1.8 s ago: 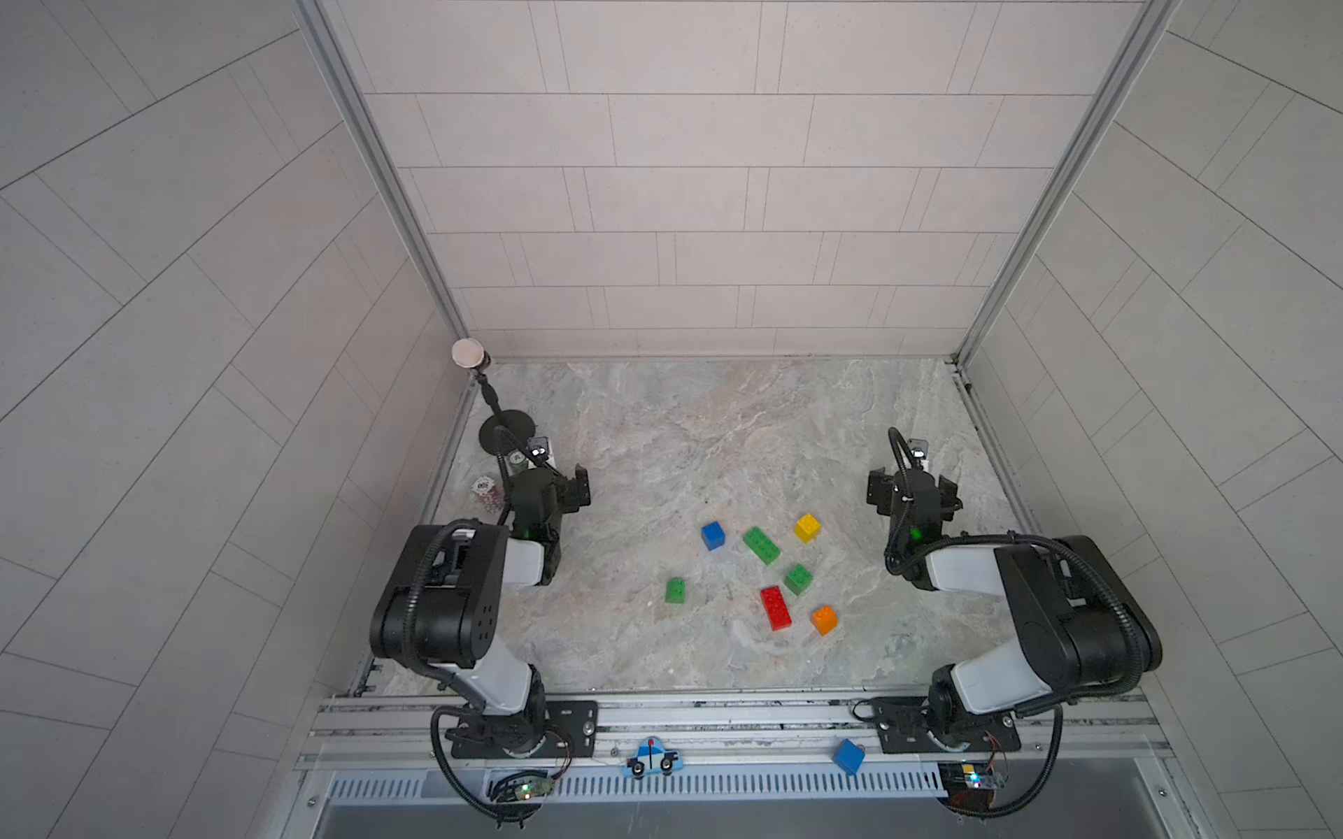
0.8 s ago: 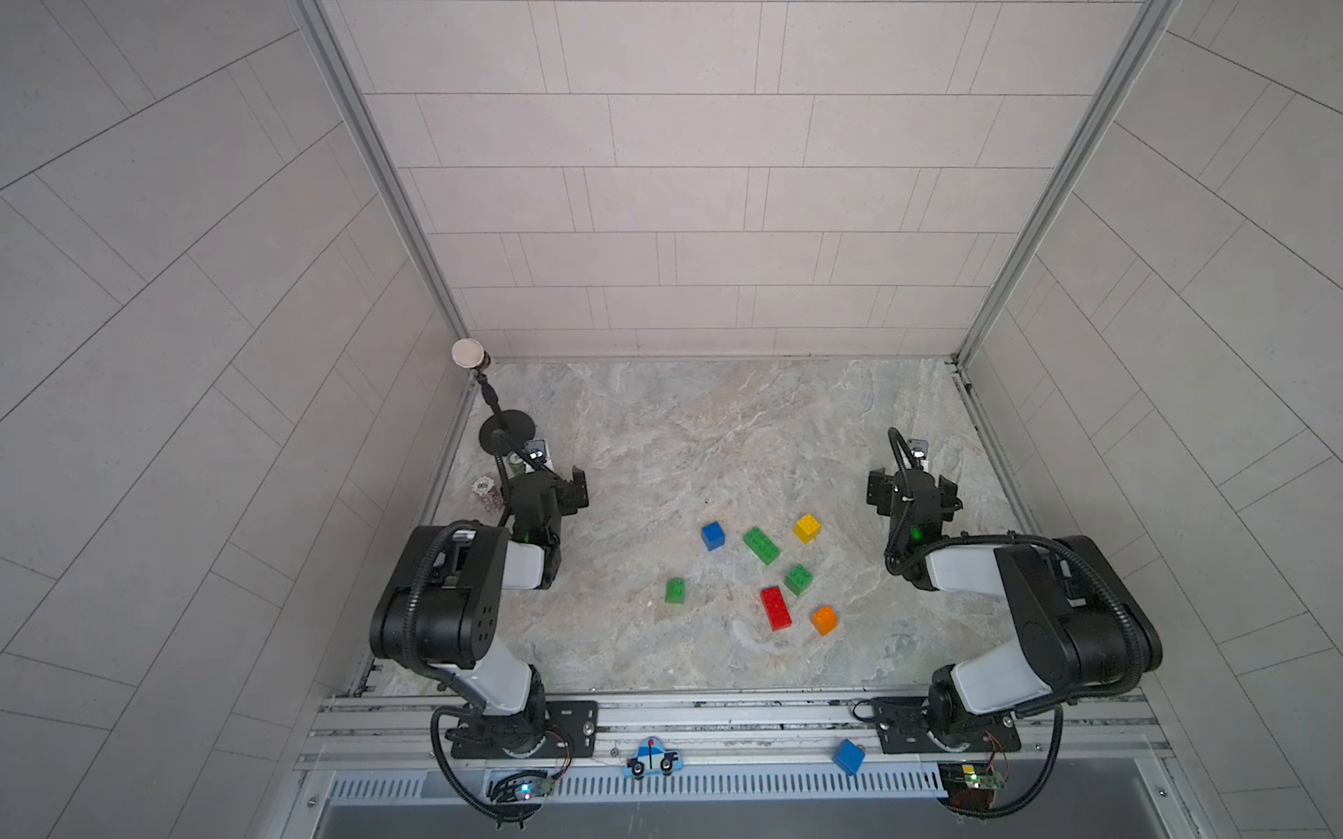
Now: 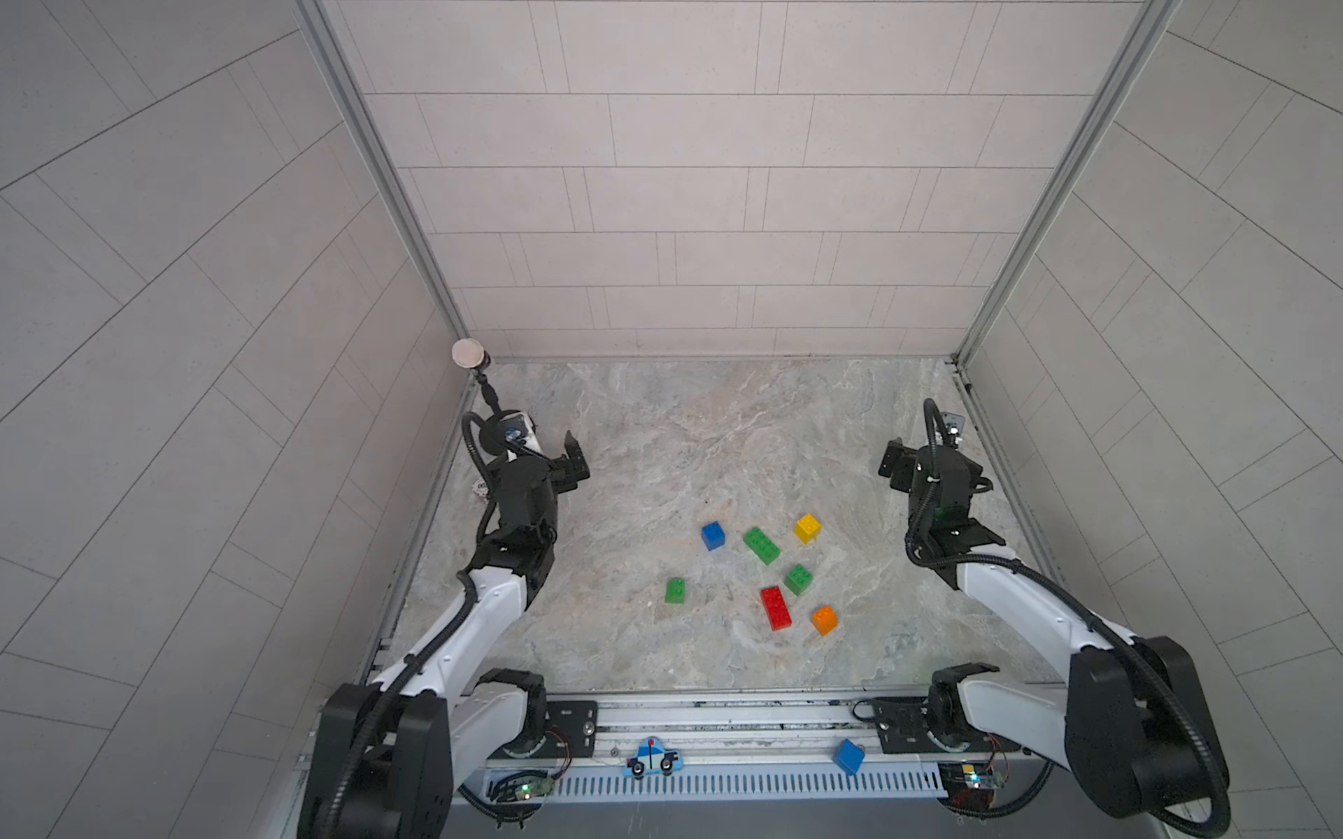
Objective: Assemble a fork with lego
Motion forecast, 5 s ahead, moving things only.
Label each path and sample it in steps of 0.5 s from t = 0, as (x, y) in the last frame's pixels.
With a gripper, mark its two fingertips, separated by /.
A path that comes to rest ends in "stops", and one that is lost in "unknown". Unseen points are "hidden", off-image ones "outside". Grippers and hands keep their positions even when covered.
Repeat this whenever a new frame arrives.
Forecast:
green square lego brick: (797, 579) (797, 579) (797, 579) (797, 579) (797, 579) hidden hidden hidden (713, 524) stops
left gripper: (514, 434)/(571, 430) (609, 457)/(653, 470) (669, 499)/(700, 511) (696, 517)/(722, 529) (695, 516)/(722, 526) (689, 510)/(714, 515) (643, 496)/(674, 500) stops
right gripper: (892, 440)/(978, 466) (829, 478)/(879, 478) (800, 540)/(835, 554) (786, 569)/(811, 591) (785, 571)/(806, 594) (783, 545)/(804, 570) (704, 518)/(721, 545) (697, 516)/(717, 538) stops

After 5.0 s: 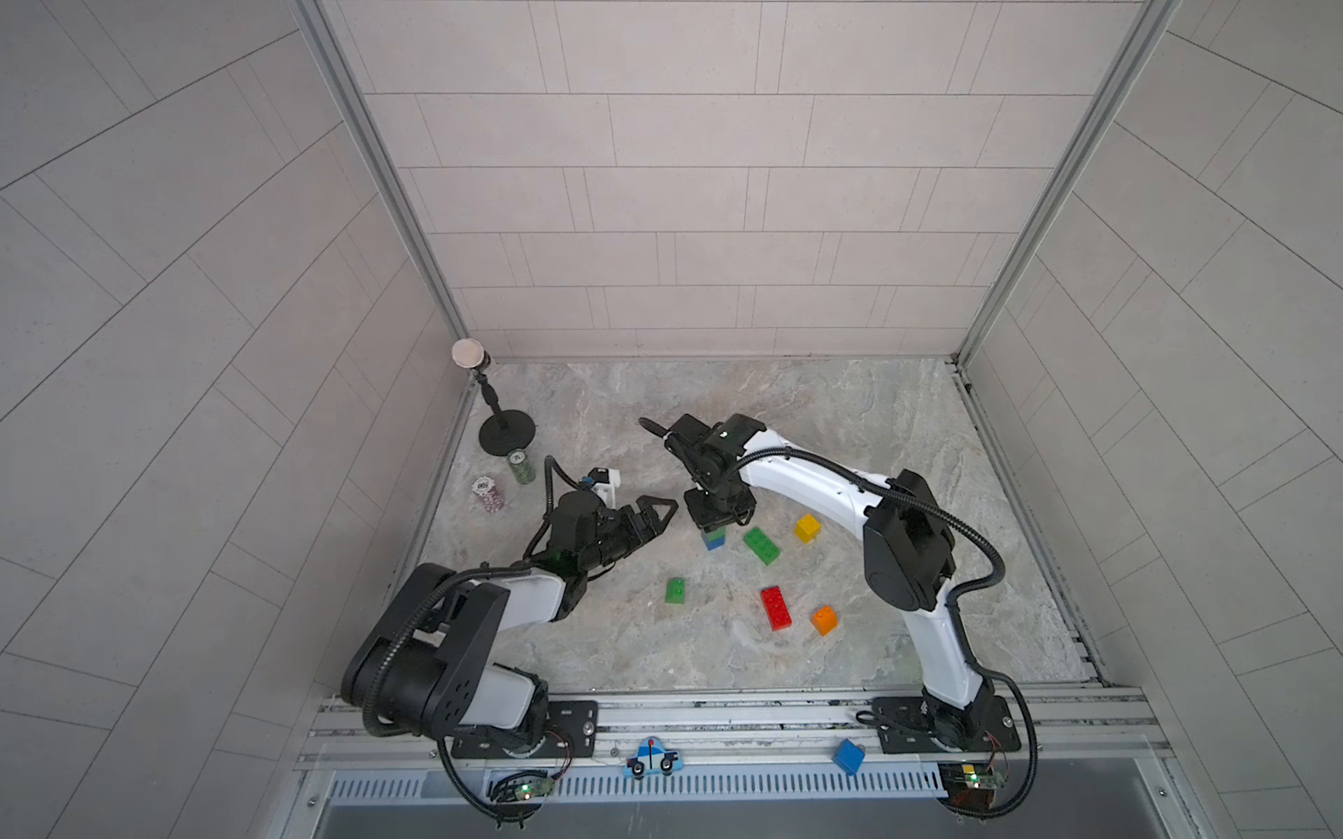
long green lego brick: (762, 545) (762, 545) (762, 545) (762, 545) (762, 545) (762, 545) (762, 545) (762, 542) (748, 519) (732, 499) hidden
left gripper: (644, 495)/(678, 501) (640, 504)/(674, 509) (632, 508)/(665, 510) (676, 529)/(705, 535) (684, 542)/(710, 548) (687, 548)/(713, 553) (684, 545)/(711, 550) (682, 544)/(710, 548) (667, 523)/(696, 526) (638, 496)/(671, 498) (623, 489)/(659, 489)
right gripper: (695, 512)/(718, 529) (685, 518)/(708, 540) (669, 520)/(690, 545) (737, 505)/(758, 537) (748, 529)/(769, 558) (753, 543)/(775, 570) (749, 543)/(772, 568) (750, 540)/(772, 566) (740, 522)/(761, 549) (706, 504)/(731, 531) (680, 497)/(705, 524)

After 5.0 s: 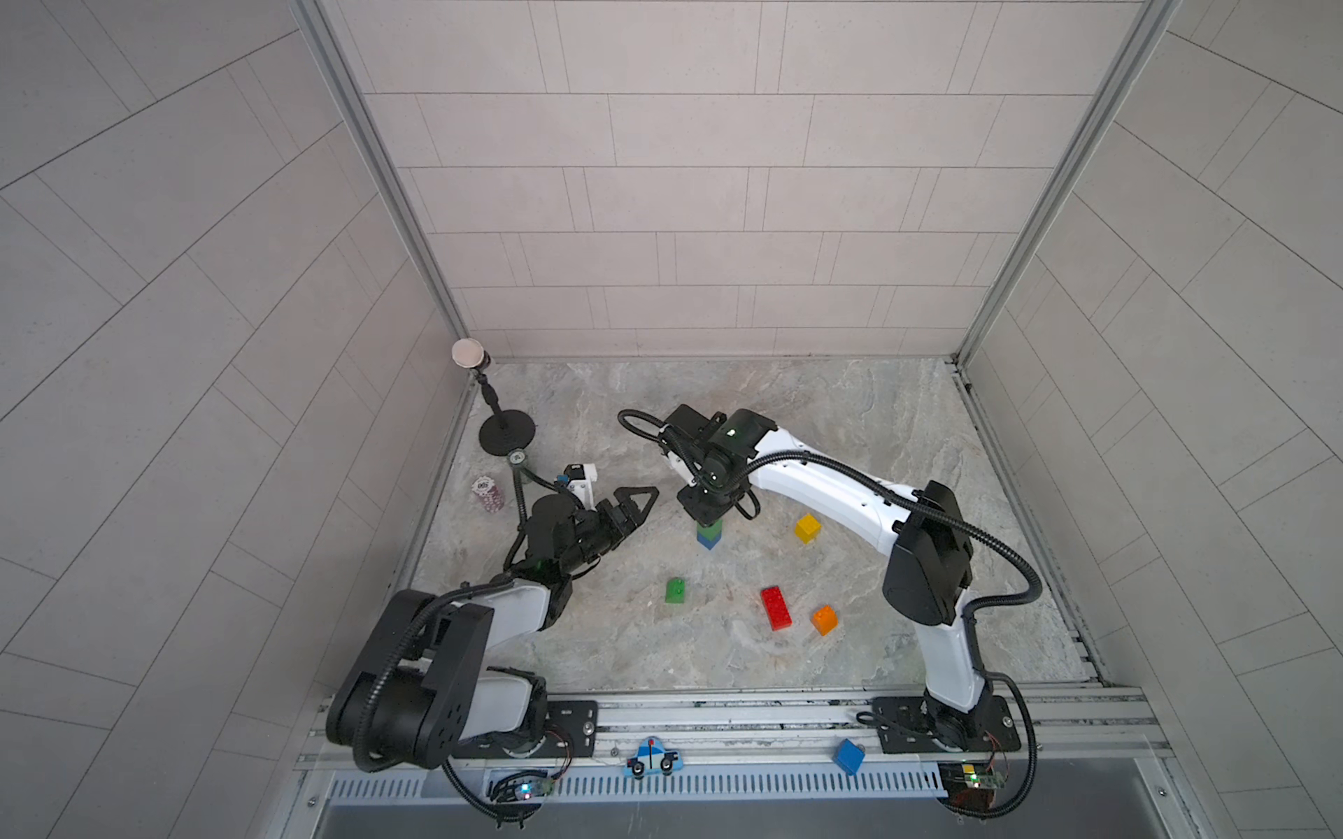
left gripper: (623, 489)/(659, 489) (623, 485)/(659, 487) (623, 485)/(659, 487) (623, 489)/(659, 489) (623, 489)/(659, 489) (623, 489)/(661, 491) (625, 493)/(663, 495) (623, 489)/(661, 491) (659, 531)/(692, 533) (695, 575)/(722, 585) (695, 567)/(722, 575)
right gripper: (680, 497)/(705, 524) (678, 499)/(703, 526) (676, 501)/(703, 529) (676, 499)/(703, 526) (678, 497)/(705, 524) (680, 501)/(705, 526) (682, 499)/(707, 524) (674, 512)/(697, 539) (741, 518)/(762, 552) (758, 568)/(772, 602) (750, 576)/(766, 608)

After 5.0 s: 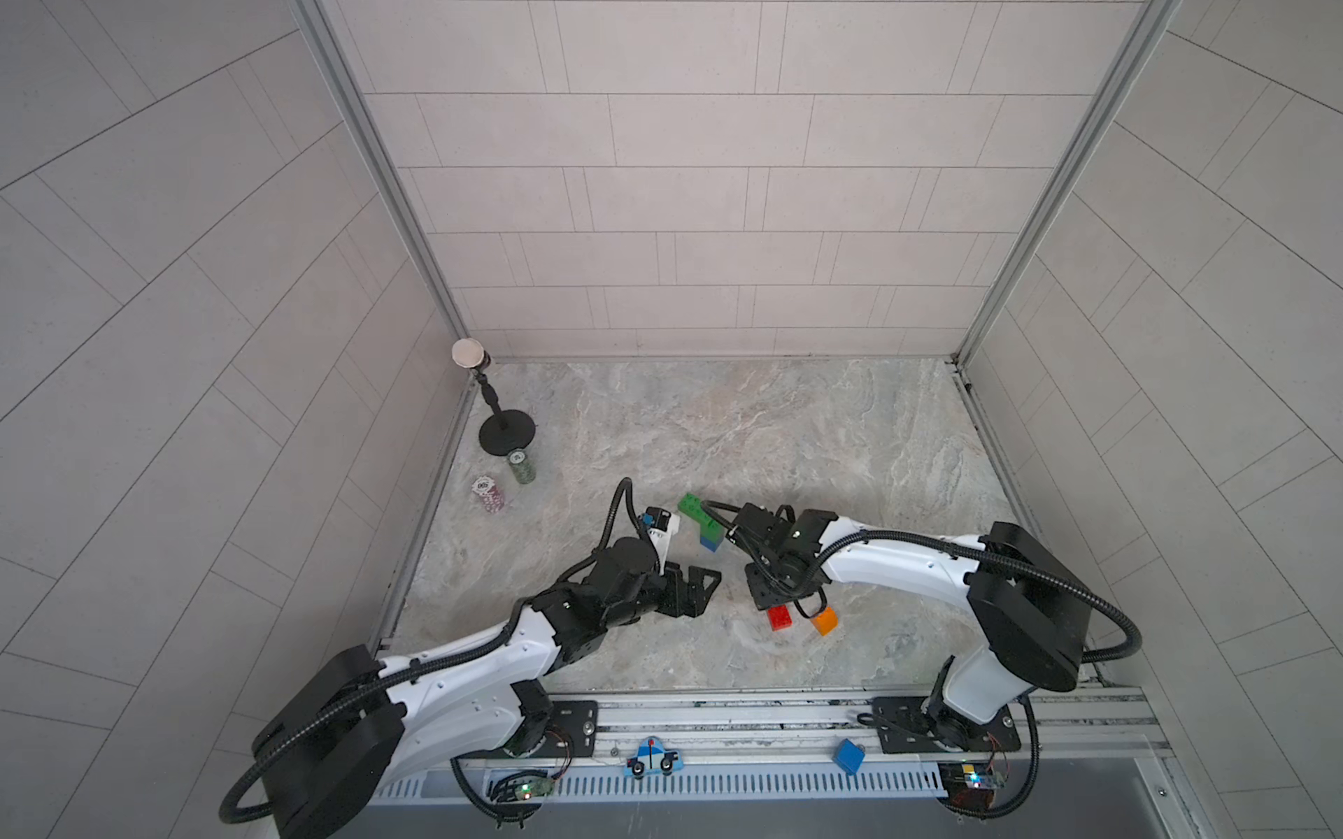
long red lego brick: (776, 608) (776, 607) (776, 606) hidden hidden (744, 537) (736, 534) stops
left gripper: (695, 566)/(722, 575) (695, 566)/(722, 574) (686, 556)/(714, 561) (660, 517)/(690, 522) (653, 483)/(685, 495) (655, 478)/(689, 490) (658, 478)/(692, 490) (662, 480)/(693, 493) (666, 484)/(695, 496) stops
right gripper: (749, 577)/(766, 608) (749, 579)/(767, 607) (754, 569)/(772, 598) (755, 533)/(775, 570) (724, 527)/(753, 553) (712, 523)/(739, 547) (704, 518)/(732, 541) stops

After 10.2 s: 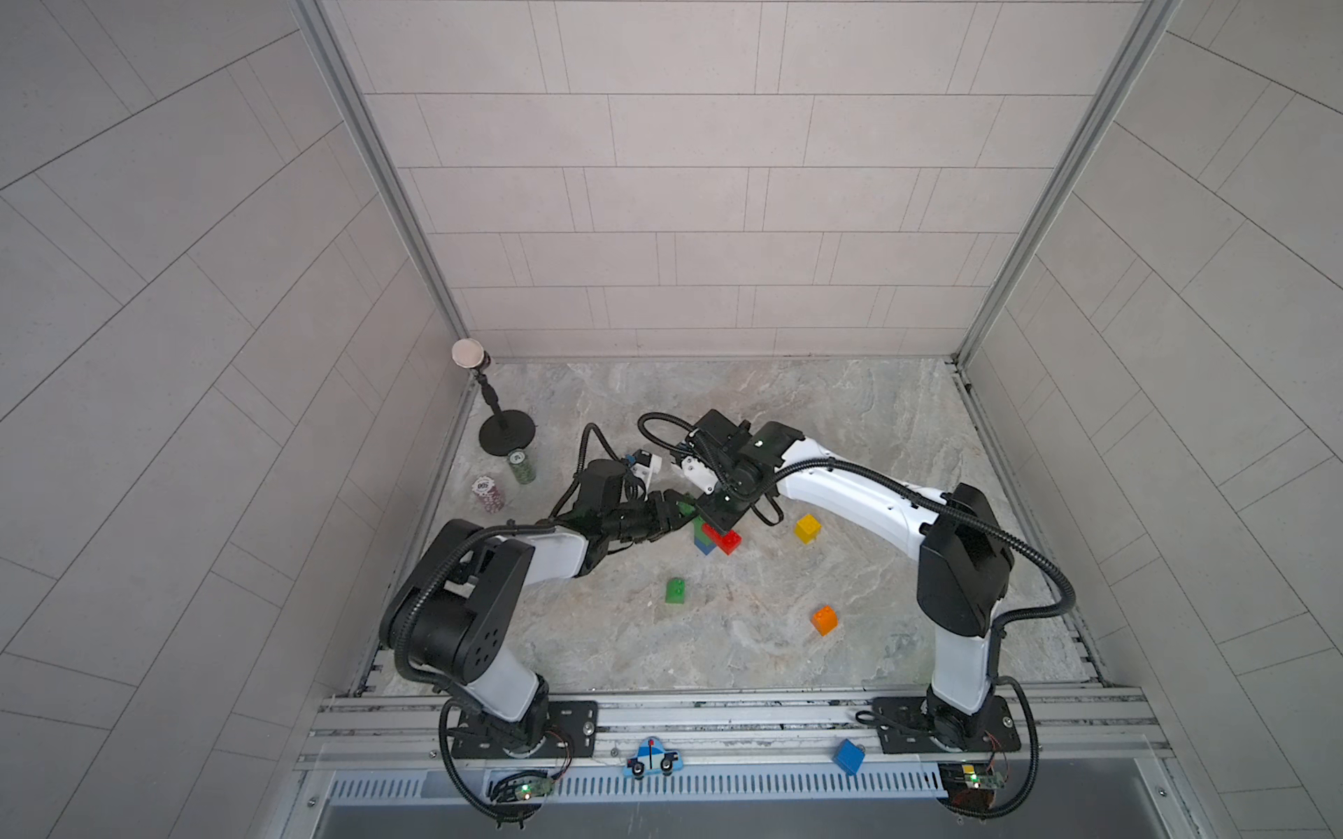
left gripper: (697, 499)/(684, 516) (697, 499)/(684, 516) (697, 499)/(684, 516) (695, 499)/(684, 516) (683, 488)/(691, 505) (672, 476)/(699, 490) (653, 491)/(681, 502) (672, 508)/(697, 519) (678, 512)/(703, 521) (675, 507)/(701, 514) (671, 499)/(699, 505)
right gripper: (697, 510)/(724, 533) (695, 512)/(722, 535) (695, 512)/(722, 535) (695, 514)/(722, 537) (705, 508)/(732, 533) (726, 496)/(753, 524) (780, 505)/(801, 534) (790, 509)/(809, 535) (791, 512)/(811, 536) (795, 502)/(812, 528) (797, 487)/(812, 518)

